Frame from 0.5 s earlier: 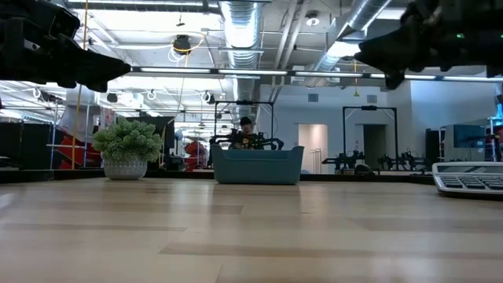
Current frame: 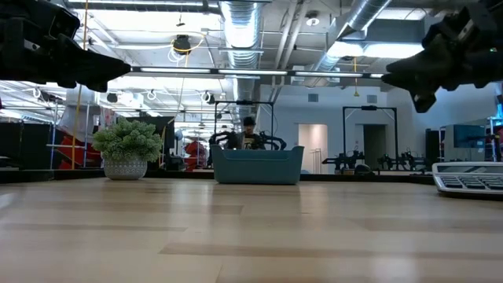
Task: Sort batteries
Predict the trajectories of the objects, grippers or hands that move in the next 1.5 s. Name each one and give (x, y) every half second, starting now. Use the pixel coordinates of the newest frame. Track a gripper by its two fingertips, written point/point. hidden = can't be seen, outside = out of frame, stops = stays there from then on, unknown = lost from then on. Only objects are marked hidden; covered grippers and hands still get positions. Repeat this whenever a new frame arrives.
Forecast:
robot's right gripper: (386, 69)/(381, 79) (401, 72)/(394, 81) (403, 75)/(395, 83) (403, 76)/(395, 84)

